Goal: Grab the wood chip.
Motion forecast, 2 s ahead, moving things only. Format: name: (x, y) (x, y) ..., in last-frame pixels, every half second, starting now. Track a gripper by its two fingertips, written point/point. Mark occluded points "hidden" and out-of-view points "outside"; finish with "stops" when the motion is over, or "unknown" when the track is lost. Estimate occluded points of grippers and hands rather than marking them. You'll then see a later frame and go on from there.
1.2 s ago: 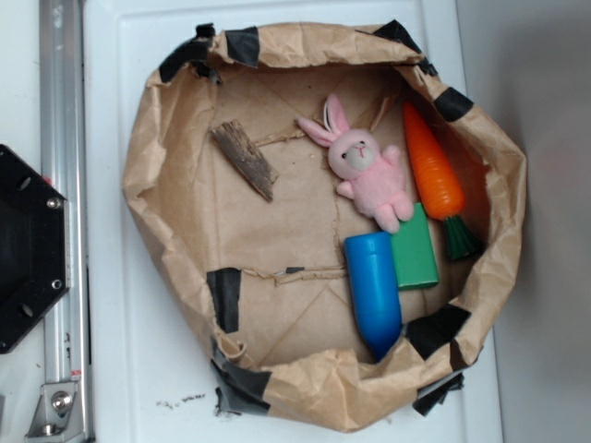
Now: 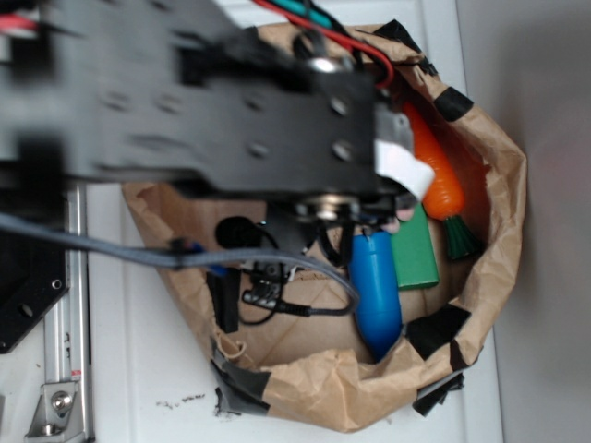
black robot gripper: (319, 148)/(300, 217) (278, 142)/(257, 205) (257, 138)/(231, 196) (262, 135)/(223, 179) (268, 134)/(226, 171)

